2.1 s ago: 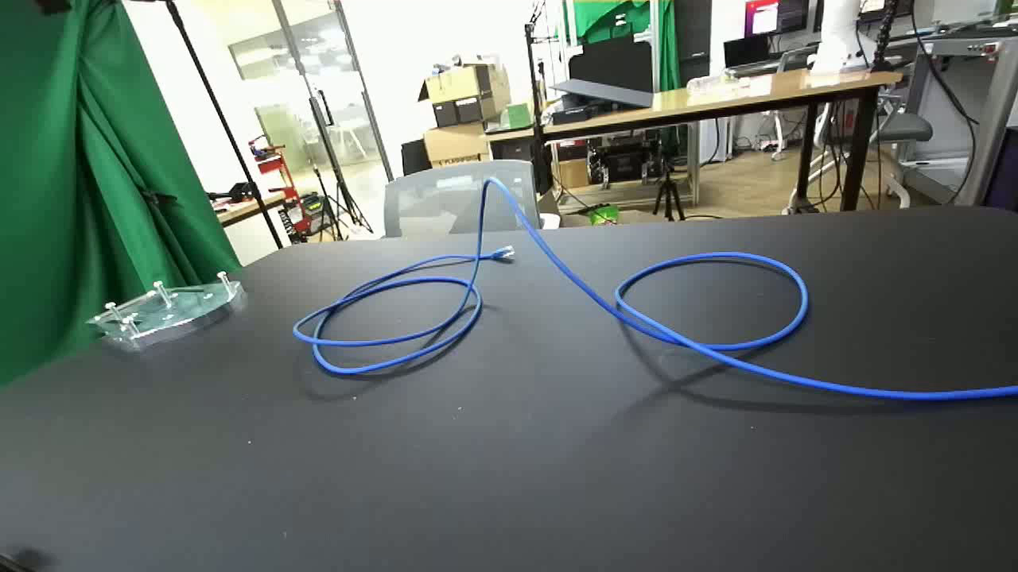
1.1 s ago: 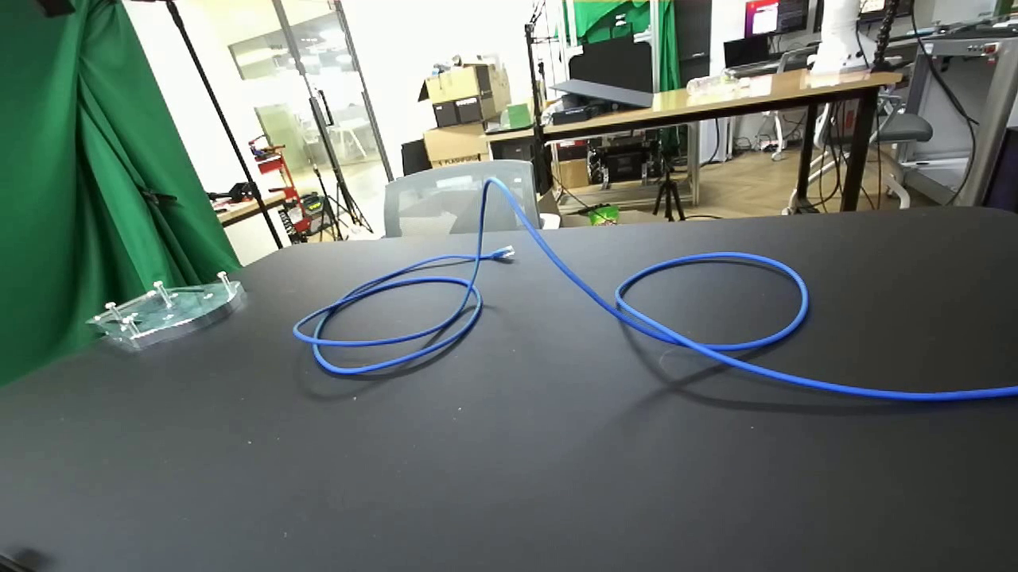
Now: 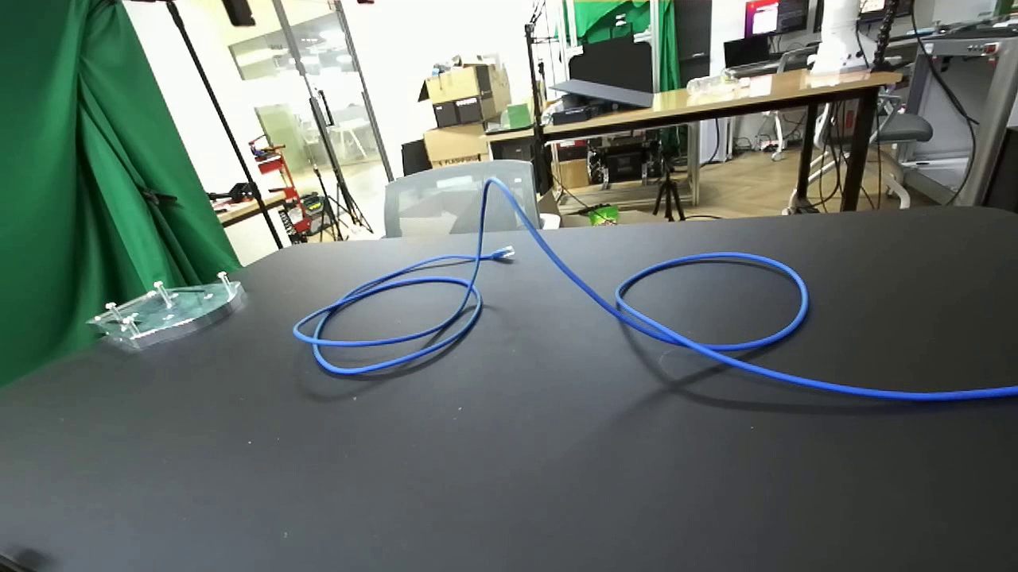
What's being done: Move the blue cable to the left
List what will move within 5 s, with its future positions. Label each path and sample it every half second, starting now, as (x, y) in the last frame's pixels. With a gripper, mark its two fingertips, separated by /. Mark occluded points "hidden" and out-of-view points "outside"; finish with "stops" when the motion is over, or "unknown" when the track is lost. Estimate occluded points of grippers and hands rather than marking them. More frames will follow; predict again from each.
blue ethernet cable: (624, 315) (624, 315) (624, 315) (624, 315) (624, 315) (621, 315) (615, 315) (560, 314) (472, 327) (453, 347) (461, 358)
gripper: (363, 2)/(252, 23) (396, 2)/(284, 39) (564, 72)/(450, 112) (566, 118)/(475, 148) (546, 148)/(469, 171) (531, 187)/(490, 198) (507, 186)/(501, 188) (402, 139)/(395, 139) (310, 120)/(305, 121) (311, 156)/(308, 156) (361, 184)/(360, 183)

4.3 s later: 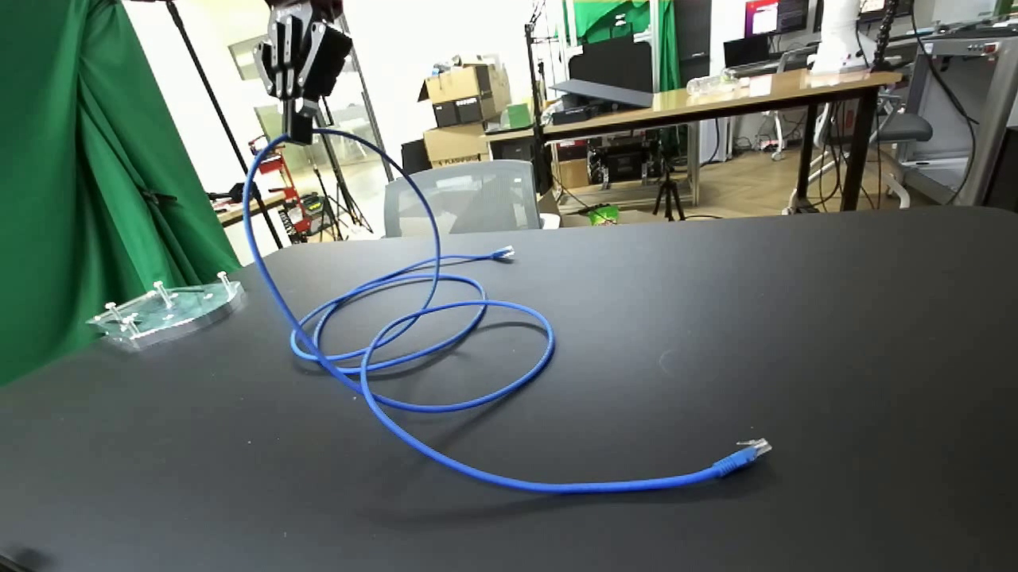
blue ethernet cable: (450, 343) (458, 355) (466, 366) (474, 377) stops
gripper: (302, 144)/(299, 145) (345, 177)/(344, 177) (369, 192)/(367, 190) (364, 176)/(347, 171) (389, 146)/(340, 162) (454, 188)/(395, 202) (474, 278)/(404, 266) (486, 308)/(414, 289) (506, 324)/(433, 304) (563, 365)/(488, 341) (580, 366)/(509, 346)

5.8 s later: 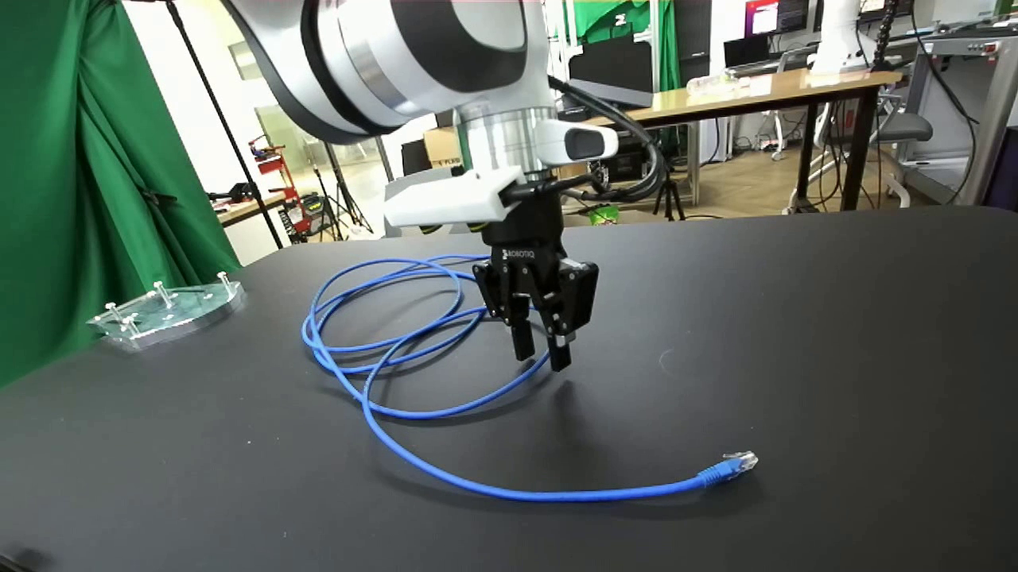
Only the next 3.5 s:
blue ethernet cable: (474, 378) (476, 378) (456, 356) (439, 345) (422, 333) (414, 325) stops
gripper: (562, 367)/(527, 357) (547, 362)/(543, 361) (534, 302)/(529, 302) (491, 242)/(487, 241) (438, 247)/(433, 247) (451, 243)/(447, 243) (458, 253)/(453, 254) (456, 269)/(438, 270)

